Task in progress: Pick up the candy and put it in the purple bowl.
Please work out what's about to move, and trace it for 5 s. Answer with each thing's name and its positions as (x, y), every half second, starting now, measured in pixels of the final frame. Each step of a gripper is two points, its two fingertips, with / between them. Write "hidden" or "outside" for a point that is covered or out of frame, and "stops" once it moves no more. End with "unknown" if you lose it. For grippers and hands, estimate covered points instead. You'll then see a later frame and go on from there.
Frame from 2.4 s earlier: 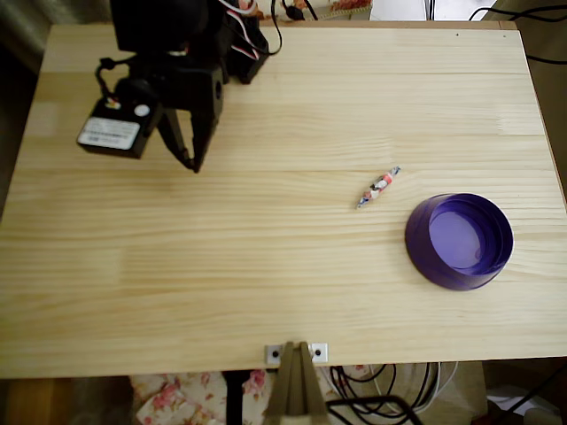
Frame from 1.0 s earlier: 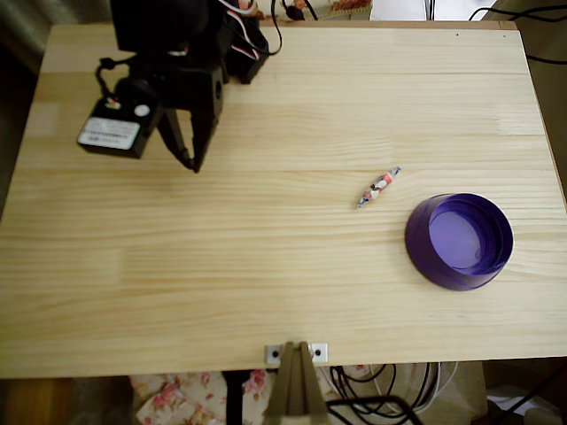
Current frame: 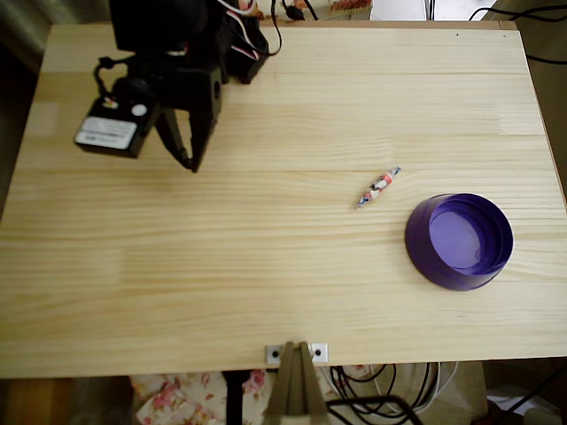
gripper: (193, 170)/(193, 170) (195, 170)/(195, 170) (197, 167)/(197, 167) (192, 154)/(192, 154) (190, 138)/(190, 138) (206, 122)/(206, 122) (257, 123)/(257, 123) (301, 122)/(301, 122) (322, 118)/(322, 118) (350, 142)/(349, 141) (383, 158)/(381, 157)

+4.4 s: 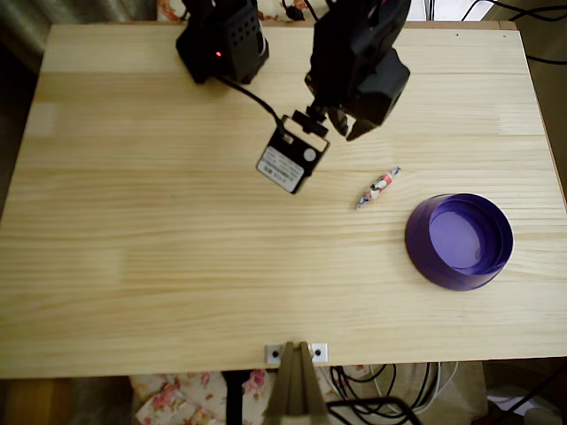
wrapped candy: (378, 187) (378, 187) (378, 187) (378, 187) (378, 187) (378, 187) (377, 187) (376, 184) (375, 180) (416, 192) hidden
gripper: (345, 138)/(345, 138) (376, 155)/(375, 154) (387, 166)/(369, 155) (397, 181)/(377, 169) (398, 193)/(378, 181) (394, 195)/(374, 183) (385, 197)/(368, 185) (382, 198)/(374, 193) (379, 188)/(371, 183) (420, 197)/(410, 195) (466, 212)/(453, 215)

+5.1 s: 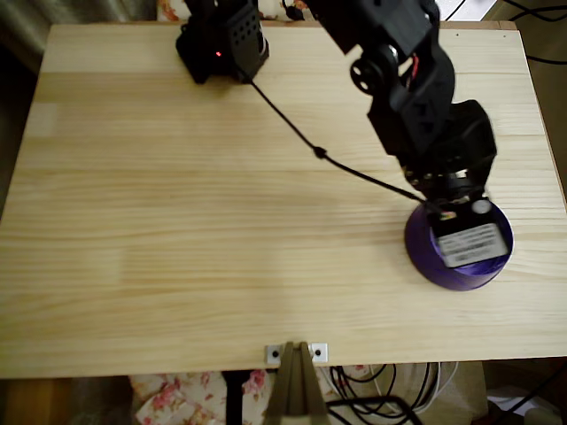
gripper: (475, 213)/(462, 216) (507, 218)/(494, 222) (491, 235)/(477, 239) (487, 240)/(465, 244) (465, 219)/(465, 219) (399, 201)/(399, 201) (280, 175)/(280, 175) (204, 165)/(204, 165) (213, 174)/(213, 174) stops

